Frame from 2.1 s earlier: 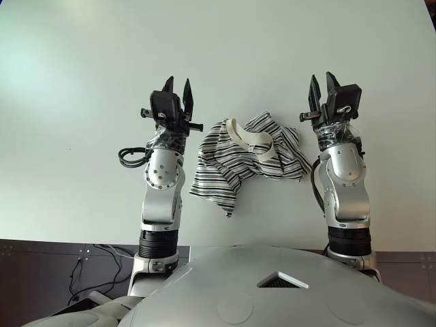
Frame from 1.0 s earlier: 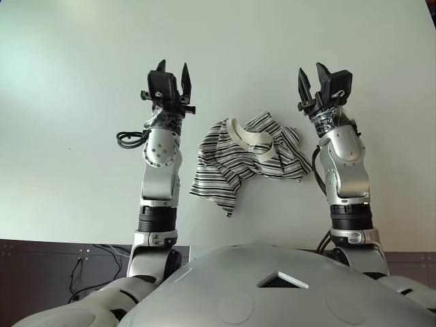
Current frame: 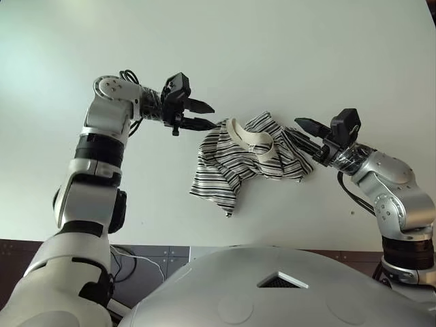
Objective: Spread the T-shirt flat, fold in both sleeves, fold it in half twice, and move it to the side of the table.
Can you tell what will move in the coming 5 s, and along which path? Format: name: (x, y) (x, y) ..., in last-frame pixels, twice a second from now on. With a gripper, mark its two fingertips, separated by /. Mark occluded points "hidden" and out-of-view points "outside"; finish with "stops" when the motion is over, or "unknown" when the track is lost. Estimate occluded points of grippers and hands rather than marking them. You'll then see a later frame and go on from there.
black and white striped T-shirt: (245, 157) (245, 157) (245, 158) (246, 159) (251, 162) (251, 166) (252, 164) (258, 134) (261, 81) (258, 37) (252, 51)
left gripper: (215, 112)/(217, 126) (215, 110)/(217, 121) (219, 123)/(221, 130) (222, 147)/(222, 150) (213, 214)/(213, 216) (209, 218)/(209, 220) (214, 214)/(214, 217) (210, 146)/(211, 150) (205, 63)/(206, 68) outside outside
right gripper: (294, 120)/(283, 129) (290, 127)/(281, 138) (287, 128)/(278, 138) (294, 120)/(285, 132) (307, 113)/(301, 128) (277, 133)/(278, 147) (276, 149)/(276, 162) (318, 102)/(316, 107) (357, 42)/(354, 46) outside outside

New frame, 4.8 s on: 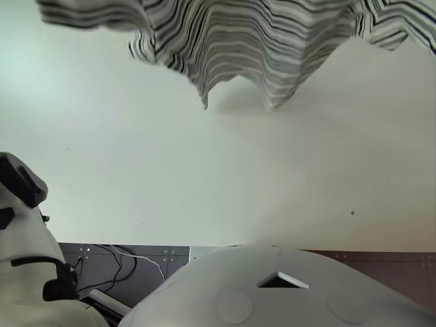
black and white striped T-shirt: (249, 31) (258, 82) (267, 133) (261, 134) (259, 131) (259, 134) (242, 131) (237, 130) (236, 129) (235, 131) (233, 134)
left gripper: outside outside (204, 61)/(203, 65) (205, 49)/(205, 53) (202, 44)/(207, 53) (204, 133)/(207, 142) (195, 140)/(196, 149) (223, 135)/(223, 144) (228, 141)/(227, 151) (223, 145)/(222, 155) (219, 149)/(218, 158)
right gripper: outside outside (337, 54)/(334, 59) (320, 53)/(319, 57) (343, 49)/(337, 57) (338, 121)/(334, 130) (334, 159)/(330, 167) (305, 145)/(301, 156) (285, 156)/(279, 167) (276, 168)/(270, 177) (266, 181)/(261, 187)

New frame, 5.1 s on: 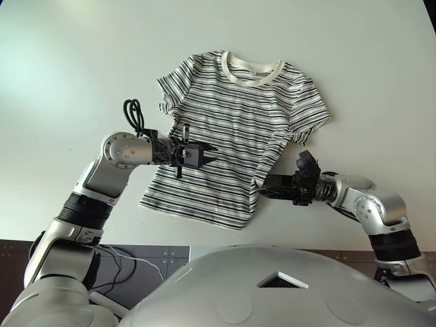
black and white striped T-shirt: (233, 134) (236, 134) (239, 136) (239, 137) (239, 138) (240, 140) (247, 142) (254, 144) (260, 148) stops
left gripper: (219, 149)/(217, 159) (217, 151)/(216, 159) (217, 156)/(217, 165) (214, 163)/(213, 172) (211, 170)/(210, 179) (208, 179)/(207, 188) (208, 192)/(207, 202) (208, 206)/(207, 215) (191, 159)/(192, 166) (162, 105)/(163, 109) (180, 97)/(182, 102)
right gripper: (261, 187)/(258, 191) (286, 176)/(283, 179) (287, 169)/(283, 174) (291, 163)/(288, 169) (296, 157)/(293, 163) (300, 155)/(298, 162) (304, 164)/(302, 172) (307, 174)/(307, 182) (356, 136)/(350, 143) (415, 69)/(401, 72) (408, 74)/(394, 76)

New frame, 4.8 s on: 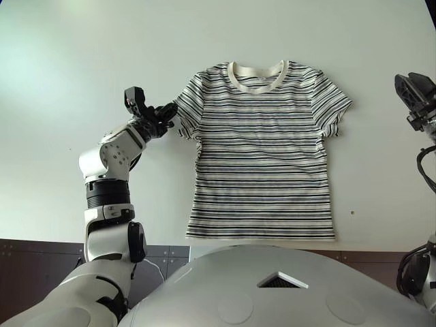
left gripper: (175, 103)/(177, 107) (186, 89)/(188, 93) (197, 76)/(199, 80) (207, 64)/(212, 68) (217, 52)/(225, 56) (220, 53)/(228, 57) (224, 54)/(232, 58) (229, 60)/(237, 64) (206, 110)/(212, 117) (189, 189)/(189, 199) (191, 222)/(189, 230)
right gripper: (410, 74)/(396, 75) (404, 75)/(391, 77) (396, 78)/(383, 80) (380, 86)/(369, 87) (363, 93)/(354, 94) (343, 93)/(336, 94) (323, 93)/(317, 93) (297, 90)/(291, 92) (332, 118)/(326, 122) (356, 199)/(352, 193) (344, 238)/(343, 227)

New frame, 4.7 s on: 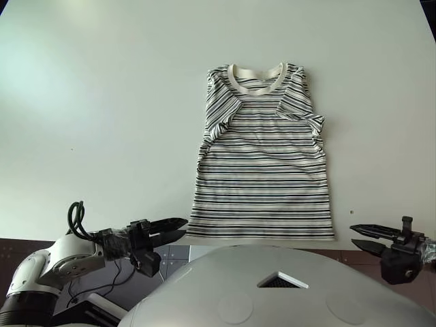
black and white striped T-shirt: (261, 154) (261, 154) (261, 154) (261, 154) (268, 161) (272, 119) (270, 109) (269, 100) (268, 101) (305, 121) (292, 133)
left gripper: (189, 221)/(187, 231) (192, 222)/(191, 230) (196, 223)/(195, 229) (200, 225)/(199, 228) (196, 219)/(195, 222) (200, 73)/(202, 78) (219, 60)/(221, 63) (213, 59)/(215, 62) (208, 37)/(216, 46) (237, 84)/(241, 95) (256, 122)/(256, 132)
right gripper: (351, 240)/(349, 227) (340, 237)/(338, 228) (329, 235)/(327, 229) (319, 232)/(316, 230) (334, 229)/(331, 226) (354, 80)/(348, 88) (323, 72)/(320, 75) (324, 67)/(321, 69) (319, 40)/(309, 50) (341, 114)/(342, 127) (317, 106)/(317, 122)

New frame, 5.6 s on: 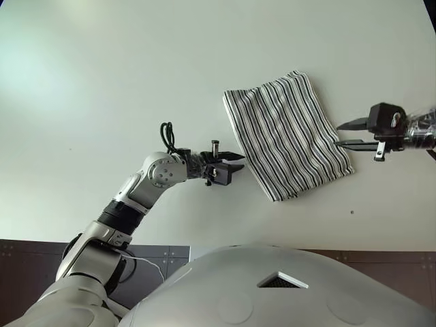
black and white striped T-shirt: (287, 136) (277, 153) (277, 153) (277, 153) (277, 153) (276, 154) stops
left gripper: (245, 157)/(245, 166) (198, 121)/(201, 130) (219, 199)/(217, 212) (230, 197)/(225, 209) (240, 196)/(233, 206) (238, 196)/(232, 204) (235, 196)/(231, 202) (234, 195)/(230, 199) stops
right gripper: (337, 128)/(334, 143) (292, 191)/(295, 205) (344, 155)/(339, 169) (343, 153)/(339, 167) (343, 151)/(339, 165) (334, 168)/(329, 172) (325, 185)/(319, 179) (318, 200)/(311, 186) (317, 200)/(310, 187) (316, 199)/(310, 190) (315, 199)/(311, 193)

